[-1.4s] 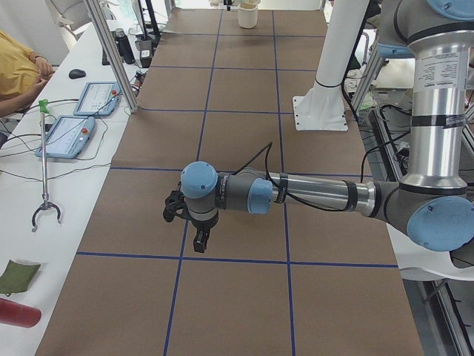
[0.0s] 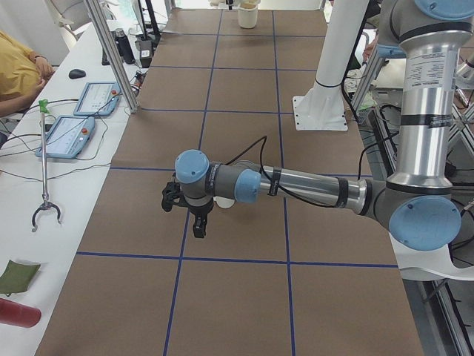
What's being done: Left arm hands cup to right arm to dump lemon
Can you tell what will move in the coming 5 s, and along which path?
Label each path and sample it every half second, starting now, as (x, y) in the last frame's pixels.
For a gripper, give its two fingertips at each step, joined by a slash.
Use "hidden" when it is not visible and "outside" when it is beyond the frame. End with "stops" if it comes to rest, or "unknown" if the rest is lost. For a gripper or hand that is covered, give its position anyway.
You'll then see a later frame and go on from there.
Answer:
white mug: (225, 196) (225, 196) (225, 196) (225, 196) (225, 196) (225, 196) (221, 176) (215, 153) (215, 121) (214, 95) (211, 74)
robot's left gripper: (203, 231)/(208, 207) (211, 205)/(214, 183) (219, 200)/(225, 180) (211, 210)/(222, 192) (211, 204)/(221, 186) (219, 207)/(228, 191) (221, 200)/(223, 196) (211, 170)/(211, 169) (215, 125)/(215, 125) (217, 92)/(217, 92) (216, 75)/(215, 75)
robot's right gripper: (232, 11)/(230, 6) (237, 13)/(233, 8) (240, 14)/(236, 9) (240, 15)/(236, 10) (239, 15)/(235, 10) (239, 15)/(235, 10) (239, 15)/(235, 10) (238, 15)/(234, 10) (229, 17)/(225, 13) (213, 29)/(209, 24) (211, 45)/(205, 40)

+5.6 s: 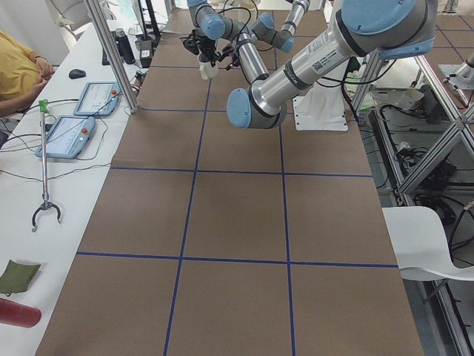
white mug: (208, 67) (209, 67) (211, 67) (214, 66) (216, 66) (218, 65) (220, 65) (220, 64) (219, 61) (218, 57) hidden
robot's left gripper: (214, 67)/(214, 66) (214, 66)/(214, 66) (218, 67)/(217, 67) (220, 67)/(219, 67) (222, 66)/(222, 66) (225, 65)/(225, 65) (227, 65)/(226, 65) (227, 65)/(226, 64) (228, 57)/(221, 50) (221, 55)/(209, 44) (217, 65)/(206, 53)
robot's right gripper: (225, 68)/(218, 61) (229, 73)/(222, 65) (226, 72)/(219, 63) (224, 71)/(218, 63) (223, 70)/(217, 62) (222, 70)/(216, 61) (222, 70)/(216, 62) (221, 70)/(216, 62) (221, 70)/(216, 62) (220, 67)/(215, 59) (219, 49)/(216, 41)

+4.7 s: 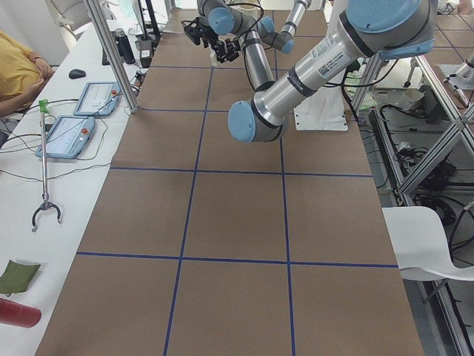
robot's left gripper: (219, 61)/(207, 49) (217, 67)/(205, 55) (216, 70)/(204, 58) (215, 74)/(204, 63) (217, 75)/(206, 63) (217, 74)/(206, 62) (216, 73)/(205, 61) (213, 72)/(202, 59) (208, 68)/(198, 55) (203, 66)/(195, 52) (203, 64)/(194, 49)
robot's right gripper: (219, 60)/(215, 52) (220, 41)/(218, 34) (222, 28)/(221, 23) (229, 16)/(229, 15) (232, 3)/(235, 7) outside/(242, 6) outside/(245, 6) outside/(247, 5) outside/(249, 4) outside outside

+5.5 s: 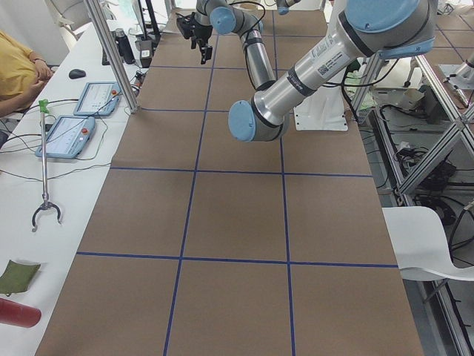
white mug: hidden hidden hidden hidden (190, 45) (198, 54) (206, 63) (211, 68) stops
robot's left gripper: (203, 64)/(194, 50) (203, 67)/(195, 53) (203, 69)/(195, 55) (202, 70)/(193, 57) (202, 71)/(194, 57) (205, 68)/(197, 55) (210, 67)/(202, 55) (217, 65)/(209, 55) (220, 66)/(213, 57) (222, 67)/(216, 59) (221, 67)/(218, 63)
robot's right gripper: outside outside (206, 1)/(212, 13) (193, 26)/(197, 30) (191, 49)/(194, 46) (199, 66)/(202, 59) (207, 74)/(209, 65) stops

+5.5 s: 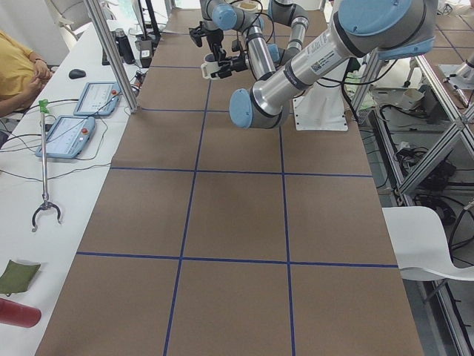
white mug: (212, 67) (212, 65) (212, 65) (211, 66) (210, 66) (208, 103) (207, 140) (211, 172) (225, 195) (226, 201) (226, 205)
robot's left gripper: (221, 67)/(218, 63) (220, 65)/(220, 65) (220, 63)/(220, 63) (219, 57)/(219, 57) (215, 64)/(215, 64) (214, 100)/(214, 99) (206, 137)/(206, 136) (210, 180)/(210, 179) (223, 200)/(223, 199) (225, 203)/(225, 202) (223, 204)/(225, 198)
robot's right gripper: (210, 74)/(212, 66) (210, 74)/(212, 66) (211, 75)/(213, 66) (214, 78)/(215, 69) (212, 79)/(213, 69) (204, 68)/(203, 59) (198, 51)/(196, 42) (206, 31)/(203, 24) (214, 27)/(210, 19) (218, 27)/(214, 20) (219, 28)/(215, 21)

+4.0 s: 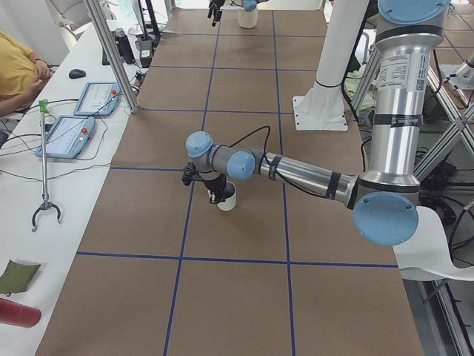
white mug: (225, 196) (226, 201) (226, 205) stops
robot's left gripper: (223, 200)/(223, 200) (225, 203)/(225, 202) (222, 204)/(225, 197) (211, 203)/(218, 183) (196, 212)/(202, 190) (187, 239)/(194, 215) (181, 234)/(186, 209) (183, 236)/(188, 211) (187, 240)/(192, 215) (185, 234)/(190, 209) (184, 233)/(189, 208)
robot's right gripper: (214, 27)/(210, 19) (218, 27)/(214, 20) (219, 28)/(215, 21) (220, 26)/(217, 20) (223, 17)/(220, 10) (231, 7)/(229, 1) (233, 7)/(231, 1) (229, 7)/(229, 2) (227, 7)/(227, 2) stops

